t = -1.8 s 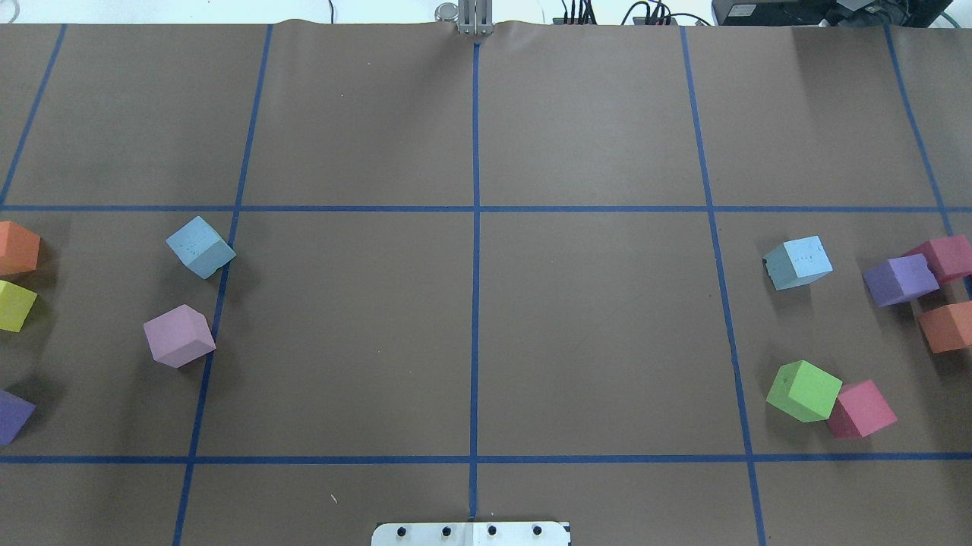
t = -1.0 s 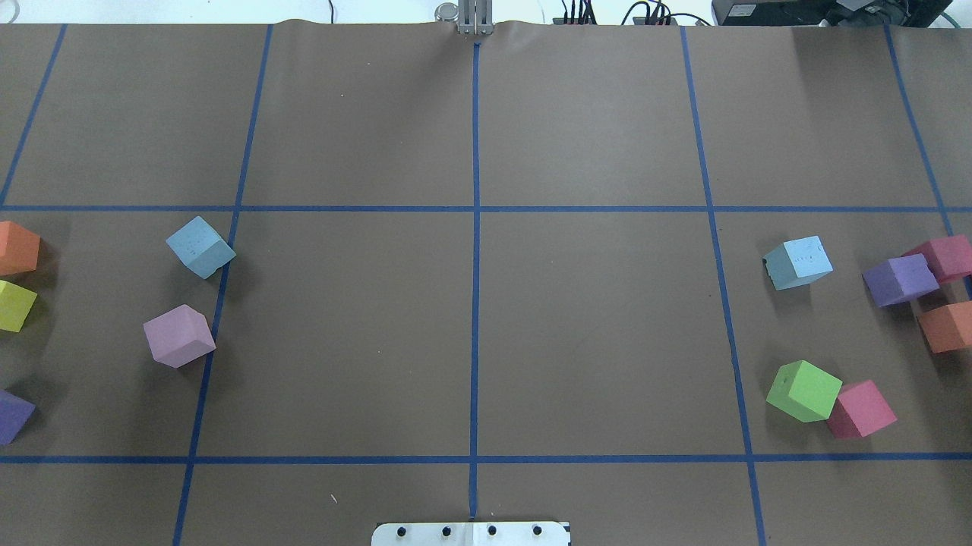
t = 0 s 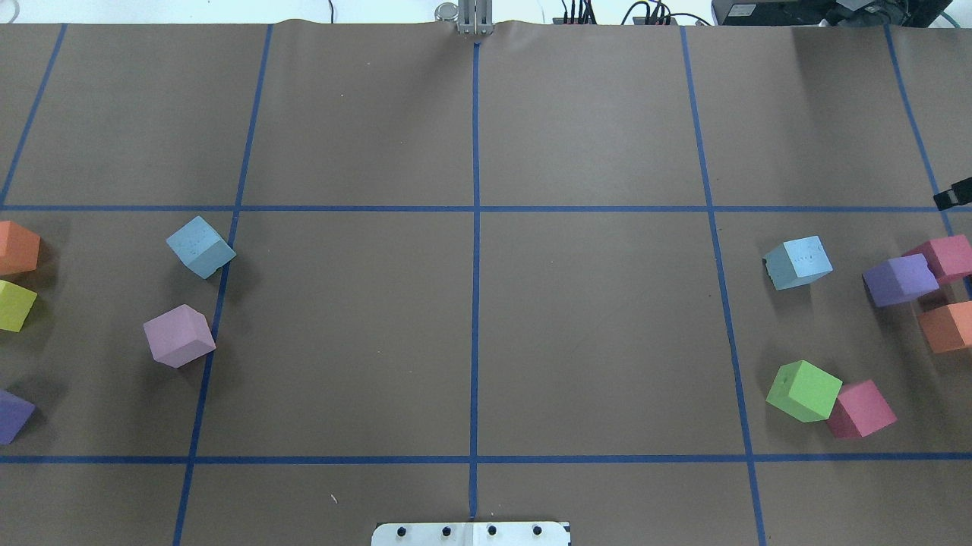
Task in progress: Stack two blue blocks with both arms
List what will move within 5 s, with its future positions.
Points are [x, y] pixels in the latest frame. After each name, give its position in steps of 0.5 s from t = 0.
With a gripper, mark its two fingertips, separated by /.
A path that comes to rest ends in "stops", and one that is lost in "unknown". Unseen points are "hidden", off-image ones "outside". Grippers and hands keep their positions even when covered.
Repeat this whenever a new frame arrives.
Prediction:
light blue block: [797, 262] [797, 262] [797, 262] [797, 262] [795, 264] [744, 252] [686, 241] [529, 272] [491, 289] [483, 293] [478, 293]
robot's right gripper: [927, 204]/outside [798, 222]/[850, 209] [776, 241]/[826, 226] [773, 253]/[822, 238] [773, 266]/[808, 255] [753, 250]/[783, 241] [620, 243]/[654, 240] [509, 265]/[544, 265] [476, 288]/[510, 288] [466, 287]/[499, 287] [460, 288]/[493, 288]

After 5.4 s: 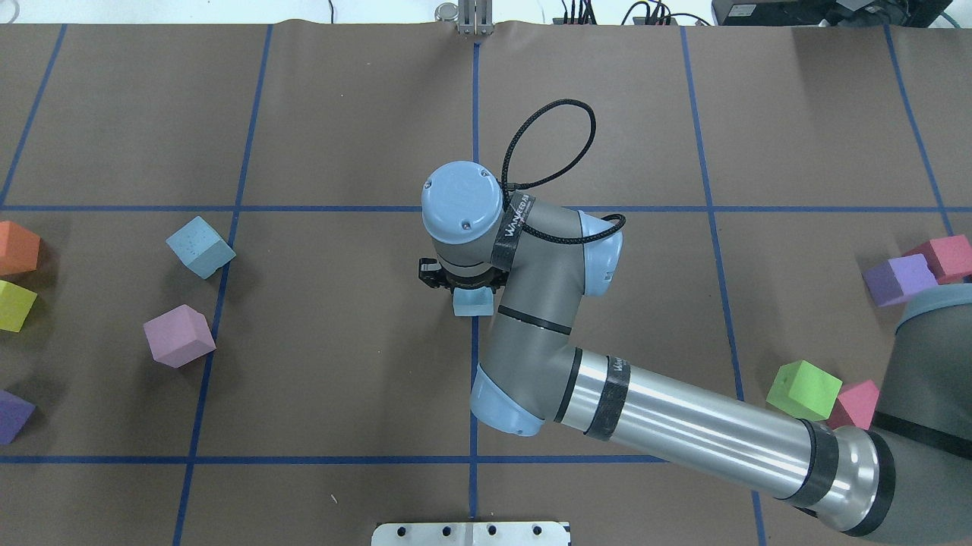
light blue block: [200, 247] [200, 247] [200, 247] [200, 247] [200, 247] [200, 247] [200, 247] [200, 247] [201, 247] [219, 243] [285, 238]
robot's left gripper: outside outside outside/[13, 135] [91, 138]/[138, 163] [157, 172]/[202, 200] [189, 199]/[229, 229] [193, 215]/[231, 245] [190, 221]/[227, 250] [189, 228]/[224, 254] [212, 236]/[233, 252] [282, 221]/[310, 229]
robot's right gripper: [444, 277]/[493, 278] [464, 224]/[523, 230] [614, 171]/[675, 174] [872, 153]/[930, 142] outside outside stops

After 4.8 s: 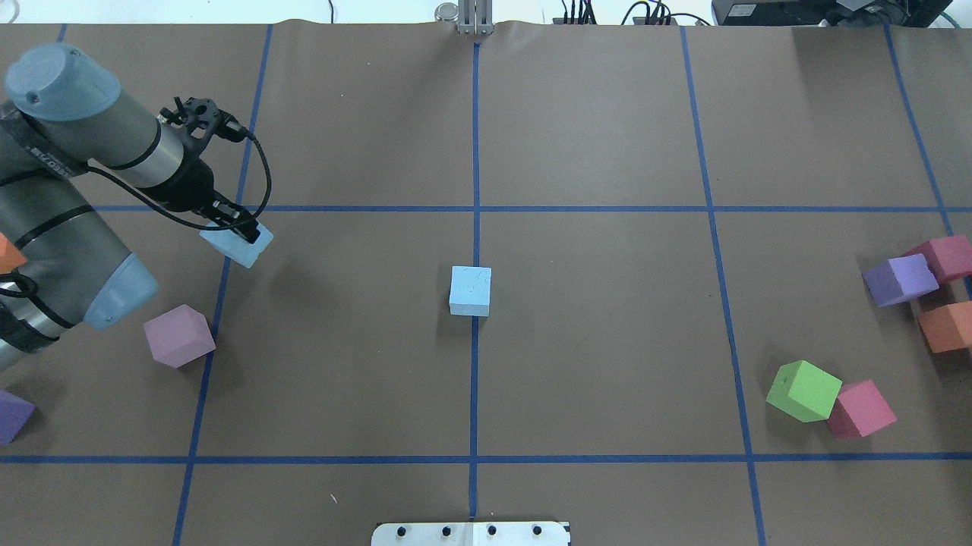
light blue block: [238, 237] [331, 239] [420, 268] [462, 284] [467, 286] [463, 275] stops
robot's left gripper: [234, 227]/[257, 240] [337, 233]/[369, 236] [414, 262]/[450, 261] [459, 284]/[494, 285] [456, 278]/[491, 280] [447, 268]/[481, 269] [448, 268]/[483, 269] [453, 268]/[487, 268] [446, 263]/[497, 264] [402, 218]/[467, 220] [222, 147]/[282, 165]

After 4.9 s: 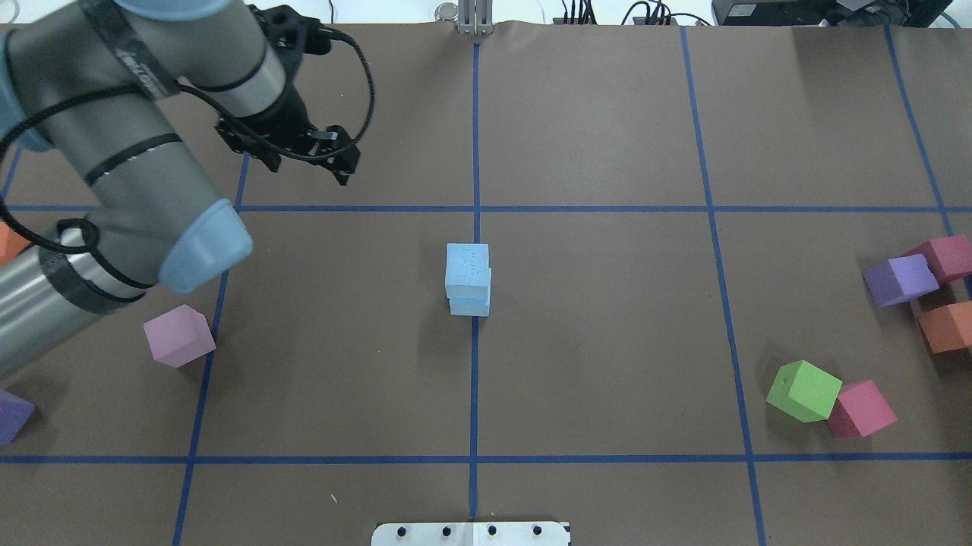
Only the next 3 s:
robot's left gripper: [270, 163]/[332, 177] [31, 110]/[85, 136] outside outside outside outside outside

